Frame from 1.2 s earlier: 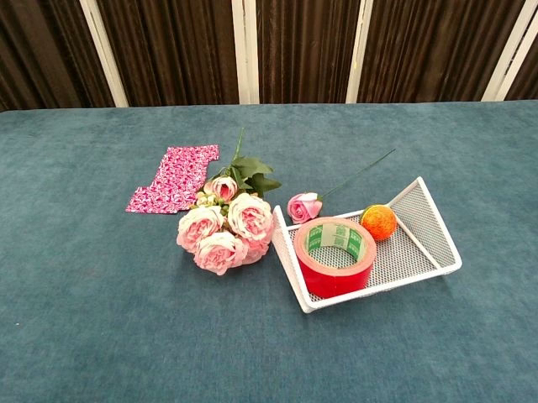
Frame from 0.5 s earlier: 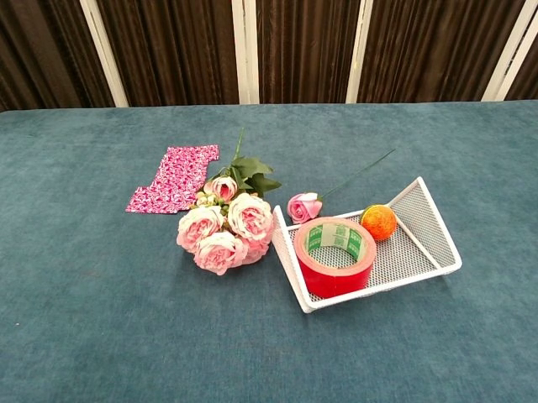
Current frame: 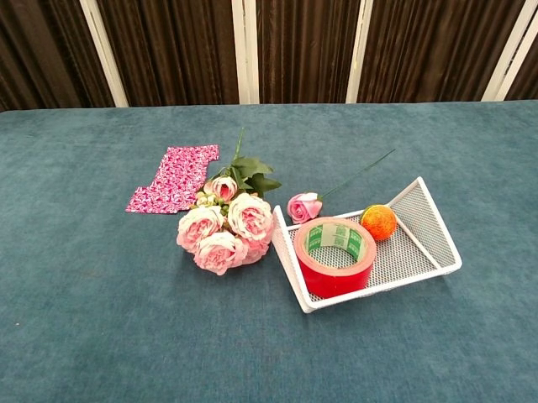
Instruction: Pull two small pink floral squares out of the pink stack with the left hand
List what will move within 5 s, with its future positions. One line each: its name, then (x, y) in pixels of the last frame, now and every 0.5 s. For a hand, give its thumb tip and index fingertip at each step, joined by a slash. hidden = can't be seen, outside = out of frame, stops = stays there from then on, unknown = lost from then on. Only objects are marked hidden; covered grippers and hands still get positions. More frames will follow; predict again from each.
small pink floral square: (156, 200) (156, 200) (156, 200) (156, 200) (157, 200) (157, 204) (145, 214) (129, 225) (111, 240) (102, 249) (102, 249)
five-fingered robot hand: outside outside (23, 155)/(75, 138) (92, 186)/(131, 171) (117, 204)/(152, 189) (124, 217)/(160, 201) (109, 223)/(147, 212) (92, 235)/(133, 222) (69, 245)/(116, 232) (72, 227)/(121, 212) (107, 201)/(149, 187)

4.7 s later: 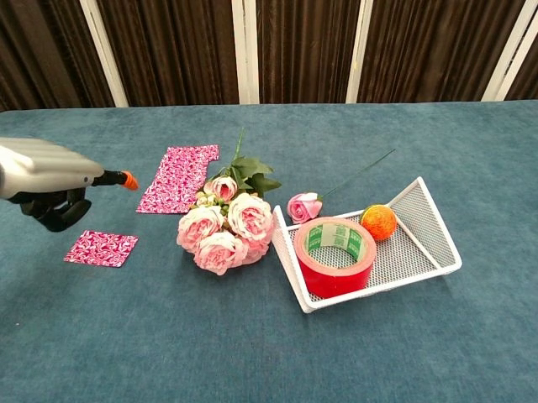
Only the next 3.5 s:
small pink floral square: (166, 201) (166, 201) (165, 201) (130, 201) (98, 201) (80, 201) stops
five-fingered robot hand: (88, 203)/(136, 188) (120, 200)/(157, 186) (139, 215)/(172, 201) (103, 217)/(139, 201) (69, 219)/(108, 202) (44, 205)/(83, 191) (49, 184)/(102, 134) outside

